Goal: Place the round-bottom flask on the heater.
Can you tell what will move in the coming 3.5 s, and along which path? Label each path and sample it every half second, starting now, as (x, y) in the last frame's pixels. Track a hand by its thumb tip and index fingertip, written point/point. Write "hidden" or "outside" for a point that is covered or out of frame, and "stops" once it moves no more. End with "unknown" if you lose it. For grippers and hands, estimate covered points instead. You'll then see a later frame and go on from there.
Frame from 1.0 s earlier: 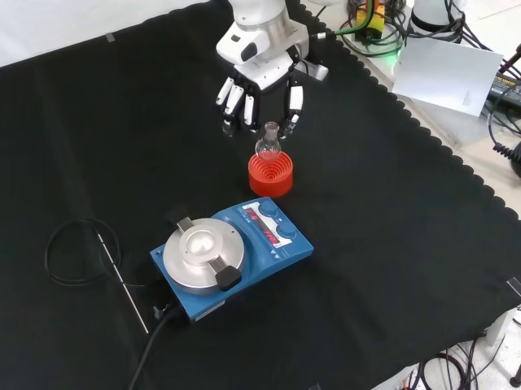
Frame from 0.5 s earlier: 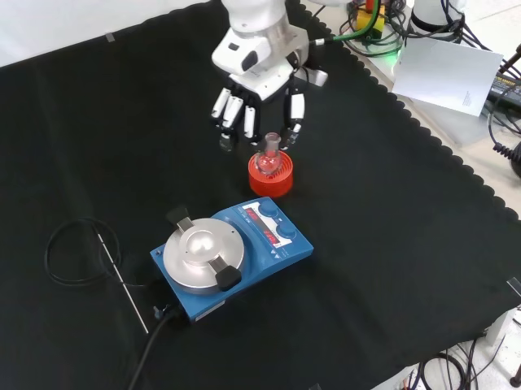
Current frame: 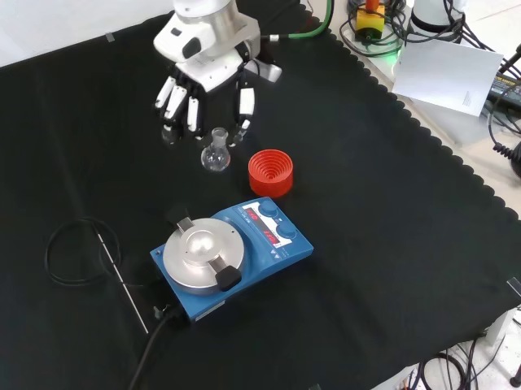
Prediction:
clear glass round-bottom flask: (216, 152) (215, 171) (215, 190) (207, 204) (199, 214) (195, 227) (198, 235) (201, 231)
white robot hand: (231, 144)/(204, 141) (231, 162)/(203, 161) (230, 180)/(202, 180) (222, 195)/(194, 196) (213, 204)/(184, 207) (209, 215)/(182, 219) (211, 221)/(184, 227) (212, 216)/(186, 223)

